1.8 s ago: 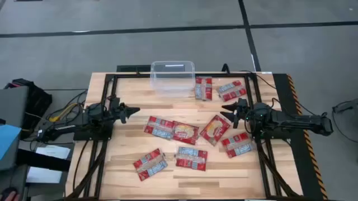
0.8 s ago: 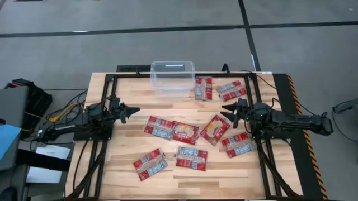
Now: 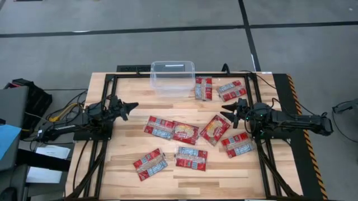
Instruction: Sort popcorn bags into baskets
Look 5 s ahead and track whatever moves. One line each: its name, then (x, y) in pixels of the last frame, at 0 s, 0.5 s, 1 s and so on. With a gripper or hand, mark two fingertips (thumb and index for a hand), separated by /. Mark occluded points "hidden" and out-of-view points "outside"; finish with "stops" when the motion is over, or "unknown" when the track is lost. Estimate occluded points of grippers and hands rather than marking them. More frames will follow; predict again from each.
robot's left gripper: (137, 102)/(137, 103) (135, 99)/(135, 99) (132, 95)/(132, 94) (127, 92)/(128, 90) stops
robot's right gripper: (220, 112)/(221, 106) (220, 112)/(221, 106) (220, 111)/(221, 108) (221, 106)/(223, 105) (227, 94)/(231, 91) (231, 98)/(235, 89) (225, 102)/(226, 91) (225, 100)/(227, 90) (228, 96)/(229, 92) (225, 98)/(225, 98) (223, 99)/(223, 98)

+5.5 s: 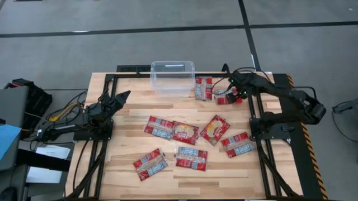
red and blue popcorn bag: (228, 96) (228, 96) (216, 105) (214, 111) (214, 113) (215, 113) (216, 116) (208, 98) (175, 70) (167, 77) (169, 83)
red and blue popcorn bag: (204, 88) (204, 88) (196, 92) (194, 95) stops
robot's left gripper: (127, 93)/(129, 91) (130, 96)/(133, 93) (132, 97)/(134, 95) (132, 98)/(135, 96) (135, 100)/(137, 98) (134, 100)/(137, 98) (134, 99)/(137, 98) (132, 98)/(135, 96) stops
robot's right gripper: (232, 98)/(244, 94) (231, 95)/(243, 93) (219, 106)/(229, 104) (216, 108)/(223, 100) (218, 109)/(216, 99) (219, 112)/(218, 106) (220, 109)/(220, 108) (214, 91)/(214, 91) (183, 65)/(183, 65) (174, 70)/(174, 70) (176, 81)/(176, 81)

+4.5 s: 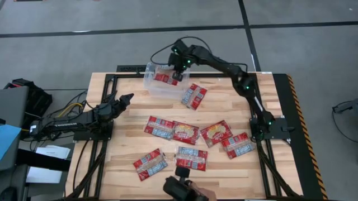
red and blue popcorn bag: (167, 77) (169, 83) (171, 89) stops
red and blue popcorn bag: (194, 97) (194, 97) (195, 97) (195, 97) (195, 97) (194, 97) (194, 99) (200, 99) (206, 99) (204, 115) (202, 120)
hand on the right: (189, 191)/(190, 184) (188, 194)/(192, 184) (187, 197)/(193, 184) outside outside outside (221, 199)/(226, 194) outside outside outside outside
robot's right gripper: (174, 70)/(174, 70) (176, 81)/(176, 81) (175, 83)/(176, 75) (197, 73)/(201, 64) (200, 79)/(204, 72) (197, 87)/(201, 80) (201, 97)/(202, 94) (207, 96)/(207, 96) (213, 94)/(213, 93) (214, 110)/(215, 109) (208, 117)/(205, 106)

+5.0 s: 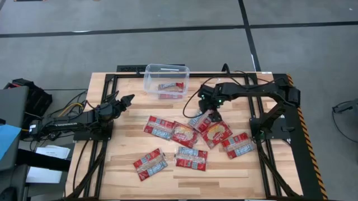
red and blue popcorn bag: (202, 120) (203, 120) (204, 118) (204, 115) (204, 114) (204, 114) (203, 111) (202, 108) (189, 85) (179, 87) (171, 89)
robot's right gripper: (208, 117)/(205, 106) (209, 123)/(204, 113) (209, 117)/(208, 116) (208, 114)/(208, 114) (207, 110)/(205, 105) (208, 118)/(204, 107) (206, 112)/(206, 110) (206, 109)/(206, 108) (193, 88)/(193, 88) (165, 78)/(165, 77) (174, 89)/(174, 88)

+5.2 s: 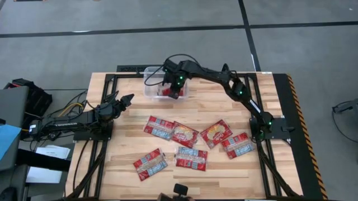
red popcorn bag with yellow picture: (216, 134) (216, 134) (216, 134) (216, 134) (216, 134) (217, 134) (214, 132) (202, 121) (184, 100) (163, 79) (168, 84)
robot's right gripper: (174, 90)/(175, 88) (174, 86)/(176, 79) (207, 91)/(208, 85) (224, 123)/(225, 114) (217, 132)/(214, 121) (220, 132)/(218, 126) (215, 127)/(215, 127) (205, 114)/(205, 114) (186, 87)/(186, 87) (167, 71)/(167, 71) (172, 80)/(172, 80)

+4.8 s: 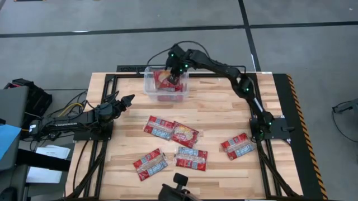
red popcorn bag with yellow picture: (167, 80) (169, 88) stops
red and blue popcorn bag: (238, 146) (238, 146) (238, 146) (238, 146) (238, 146) (238, 146) (238, 146) (226, 134) (211, 119) (196, 104) (176, 69)
robot's right gripper: (171, 74)/(171, 74) (172, 82)/(172, 81) (175, 82)/(177, 78) (201, 101)/(202, 95) (234, 134)/(234, 124) (236, 143)/(234, 133) (236, 146)/(233, 137) (230, 143)/(230, 142) (216, 128)/(216, 128) (199, 98)/(199, 98) (178, 62)/(178, 62)

